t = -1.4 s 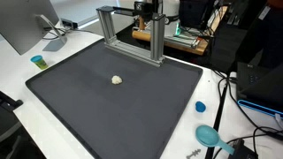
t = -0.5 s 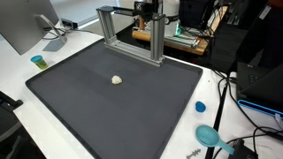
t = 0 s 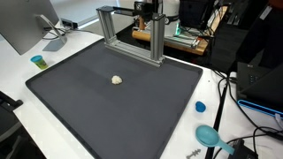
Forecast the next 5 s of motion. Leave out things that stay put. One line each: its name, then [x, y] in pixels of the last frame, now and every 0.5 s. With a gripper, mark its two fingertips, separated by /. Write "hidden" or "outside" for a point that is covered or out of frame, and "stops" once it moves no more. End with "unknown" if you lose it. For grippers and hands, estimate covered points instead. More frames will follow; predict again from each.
gripper: outside outside outside outside outside outside outside outside/[143, 1] outside/[143, 2] outside/[147, 2] [135, 1]/[149, 4]

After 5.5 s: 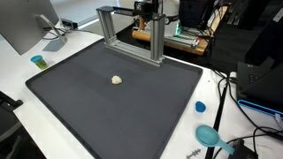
gripper: outside outside/[148, 1] [133, 2]/[147, 5] [131, 5]/[144, 8] [132, 6]/[144, 9] [133, 5]/[145, 8] [135, 2]/[147, 4] [134, 3]/[147, 6] [133, 2]/[146, 6] [134, 4]/[146, 7] [136, 8]/[145, 10]

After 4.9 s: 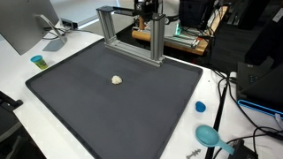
wooden hand roller: [141, 31] [140, 31] [141, 30] [141, 30] [141, 30] [135, 31] [126, 32] [118, 39] [123, 46] [119, 61] [120, 67]
gripper: [136, 8]/[144, 10] [136, 7]/[146, 9] [136, 6]/[146, 7] [136, 6]/[146, 8] [137, 6]/[145, 8] [136, 6]/[143, 8] [121, 4]/[126, 5] [110, 10]/[116, 12] [118, 18]/[123, 21] [116, 36]/[120, 40] [115, 43]/[119, 47]

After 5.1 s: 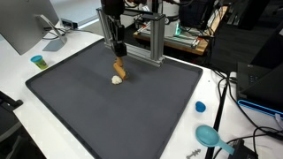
wooden hand roller: [120, 68] [119, 71] [118, 72] [118, 74] [116, 75] [111, 77] [106, 79] [99, 79] [101, 72] [111, 72] [112, 74]
white dough lump: [117, 80] [117, 80] [116, 80] [115, 80] [114, 81] [111, 81] [110, 81] stops
gripper: [116, 43]/[119, 48] [114, 46]/[117, 51] [115, 47]/[118, 52] [113, 50]/[116, 55] [111, 52]/[113, 57] [106, 53]/[107, 58] [99, 54]/[99, 60] [94, 57]/[93, 62] [87, 42]/[86, 47] [107, 48]/[108, 52] [104, 48]/[105, 53]

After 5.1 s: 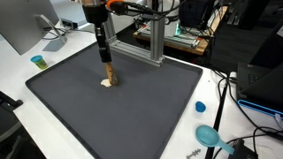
wooden hand roller: [111, 74] [114, 77] [109, 79] [106, 80] [96, 83] [88, 74] [98, 59] [104, 59] [105, 63] [106, 67] [110, 74]
gripper: [105, 49]/[105, 54] [108, 53]/[108, 58] [102, 54]/[101, 59] [100, 55]/[99, 60] [91, 58]/[89, 63] [81, 52]/[80, 57] [90, 25]/[94, 28] [99, 29]/[106, 33] [95, 34]/[105, 36] [95, 40]/[105, 42] [101, 53]/[110, 54]

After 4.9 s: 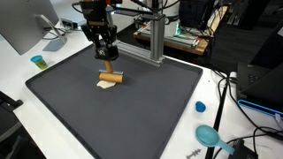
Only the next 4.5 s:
wooden hand roller: [111, 74] [103, 76] [103, 79] [103, 82] [102, 80] [99, 77] [98, 75] [101, 75] stops
gripper: [100, 51]/[109, 52] [92, 53]/[100, 55] [92, 57]/[100, 58] [92, 60]/[100, 61] [91, 59]/[99, 60] [90, 56]/[97, 58] [86, 51]/[94, 52] [91, 53]/[98, 55] stops

